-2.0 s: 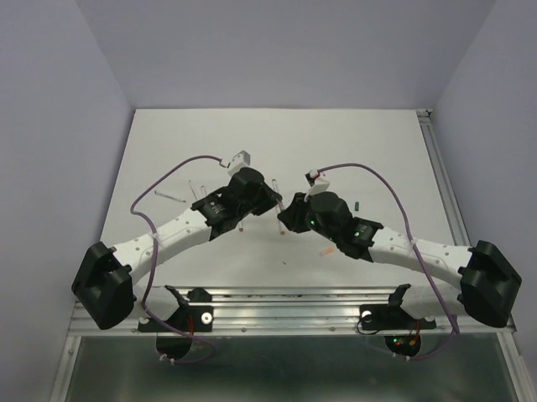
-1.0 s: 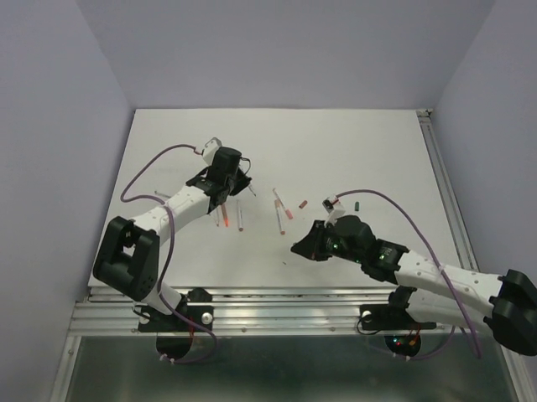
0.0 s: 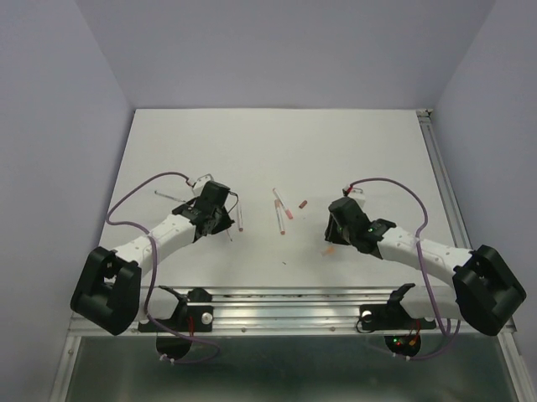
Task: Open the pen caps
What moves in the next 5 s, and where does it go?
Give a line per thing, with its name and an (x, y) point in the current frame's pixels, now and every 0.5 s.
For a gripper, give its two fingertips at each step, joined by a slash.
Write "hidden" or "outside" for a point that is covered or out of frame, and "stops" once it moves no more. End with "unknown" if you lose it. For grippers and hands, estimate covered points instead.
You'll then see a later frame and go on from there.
white pen with peach end: (279, 218) (279, 218) (279, 218) (279, 218) (279, 218) (275, 218) (263, 232) (282, 232) (289, 233) (296, 231) (317, 211)
peach pen cap: (277, 203) (277, 203) (277, 203) hidden hidden hidden hidden (290, 210) (295, 214) (302, 212) (323, 197)
robot's left gripper: (226, 223)/(227, 223) (223, 229)/(226, 228) (225, 220)/(244, 213) (264, 214)/(285, 211) (271, 216)/(284, 216) (275, 216)/(275, 216) (267, 226)/(267, 226) (288, 225)/(288, 225) (292, 227)/(292, 227) (292, 235)/(292, 235) (285, 264)/(285, 264)
robot's right gripper: (326, 232)/(335, 234) (321, 227)/(340, 230) (316, 225)/(341, 227) (324, 220)/(351, 224) (327, 218)/(354, 223) (329, 220)/(355, 225) (311, 224)/(333, 226) (292, 211)/(309, 212) (292, 211)/(295, 211) (296, 215)/(298, 216) (323, 189)/(325, 191)

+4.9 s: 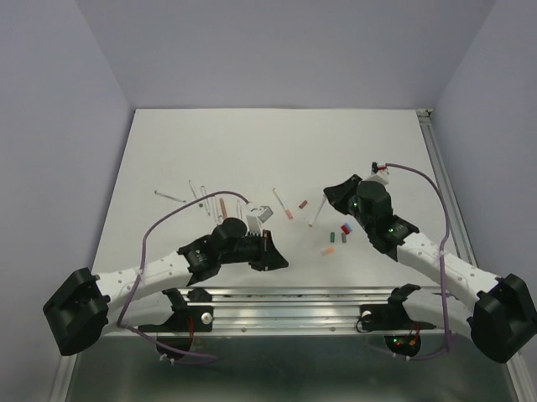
white pen with peach end: (318, 210) (311, 215) (307, 221) (305, 259) (281, 246) (261, 234) stops
peach pen cap: (325, 195) (314, 203) (312, 203) (328, 183) (332, 200) (338, 223) (334, 228) stops
pink pen cap: (289, 214) (289, 214) hidden (289, 214) (289, 214) (289, 214) (289, 214) (289, 214) (288, 214) (285, 214) (278, 215)
robot's left gripper: (287, 262)/(287, 262) (294, 235)/(310, 239) (312, 228)/(313, 229) (310, 267)/(312, 268) (284, 250)/(288, 250) (259, 236)/(263, 236) (249, 238)/(265, 236) (260, 208)/(285, 203) (267, 199)/(292, 195) (268, 204)/(286, 201) (276, 201)/(276, 201)
robot's right gripper: (323, 190)/(325, 191) (311, 198)/(313, 199) (309, 200)/(311, 201) (328, 178)/(329, 179) (333, 194)/(335, 195) (339, 220)/(341, 221) (337, 225)/(344, 227) (329, 210)/(351, 218) (342, 206)/(365, 214) (346, 205)/(370, 213) (349, 203)/(373, 212)

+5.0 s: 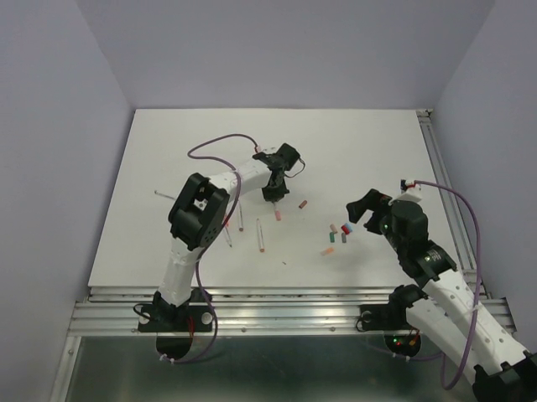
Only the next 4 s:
white pen with pink tip: (274, 203) (276, 194) (281, 193) (285, 193) (272, 182) (259, 171) (243, 201) (235, 224) (235, 230)
pink pen cap: (278, 215) (279, 208) (285, 211) (289, 210) (290, 224) (290, 237) hidden hidden (322, 240)
robot's left gripper: (276, 201)/(276, 201) (276, 189)/(276, 189) (281, 189)/(281, 189) (285, 190)/(285, 190) (284, 185)/(284, 185) (259, 163)/(259, 163) (241, 186)/(241, 186) (234, 220)/(234, 220) (227, 220)/(245, 214)
robot's right gripper: (349, 203)/(373, 212) (332, 215)/(353, 215) (301, 225)/(313, 218) (283, 217)/(290, 213) (283, 213)/(283, 213) (283, 242)/(284, 242) (310, 232)/(312, 232) (324, 241)/(328, 242) (318, 232)/(332, 233)

